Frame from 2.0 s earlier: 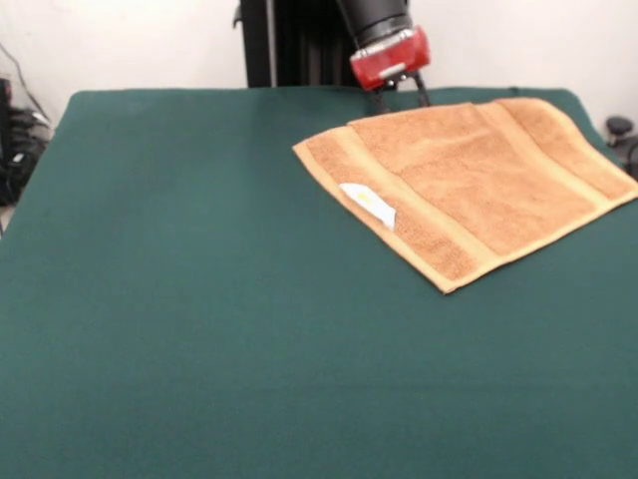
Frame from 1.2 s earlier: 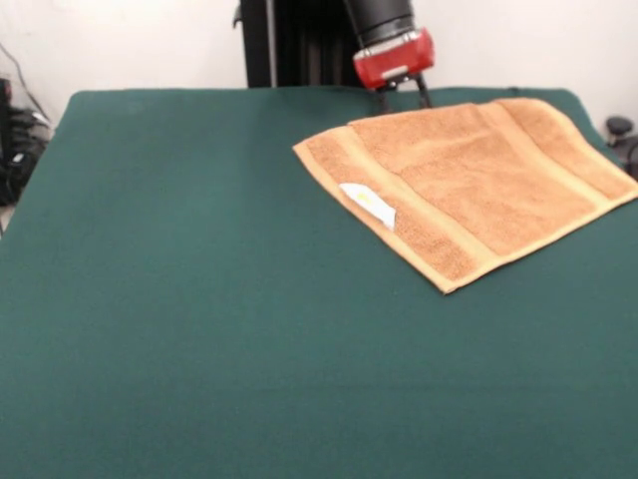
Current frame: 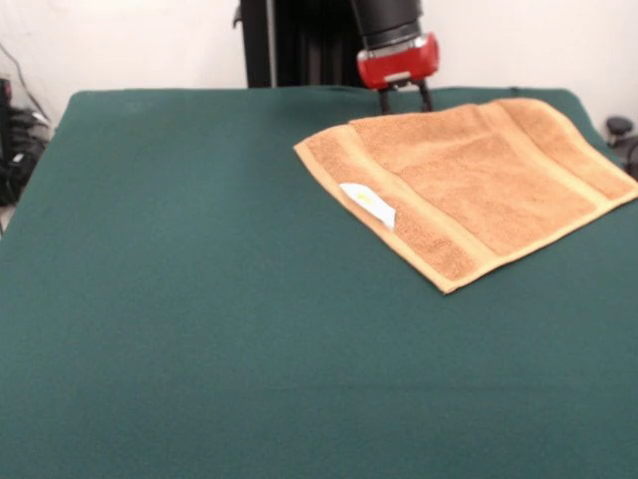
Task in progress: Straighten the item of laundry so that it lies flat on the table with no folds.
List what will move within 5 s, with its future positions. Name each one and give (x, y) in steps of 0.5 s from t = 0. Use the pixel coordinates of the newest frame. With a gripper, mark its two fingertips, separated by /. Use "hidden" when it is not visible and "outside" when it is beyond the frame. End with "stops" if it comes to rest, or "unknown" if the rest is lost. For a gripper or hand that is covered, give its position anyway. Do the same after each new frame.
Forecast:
gripper: (428, 126)/(401, 131) (428, 127)/(401, 131) (428, 129)/(401, 132) (428, 129)/(401, 132) (428, 129)/(401, 132) (439, 122)/(414, 121) (453, 124)/(428, 123) (456, 123)/(432, 122) (462, 120)/(438, 120) (477, 110)/(452, 112) (475, 95)/(451, 98)

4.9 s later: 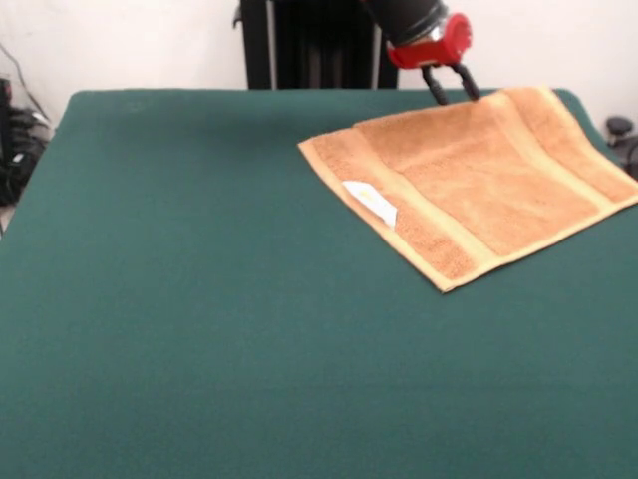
orange towel: (473, 175) (473, 175) (473, 175) (473, 177) (472, 176) (472, 176) (467, 176) (456, 165) stops
gripper: (475, 96)/(451, 99) (482, 81)/(458, 85) (495, 92)/(469, 100) (500, 111)/(474, 120) (486, 115)/(480, 117) (480, 119)/(480, 119) (475, 119)/(475, 119) (447, 102)/(447, 102) (447, 106)/(447, 106) stops

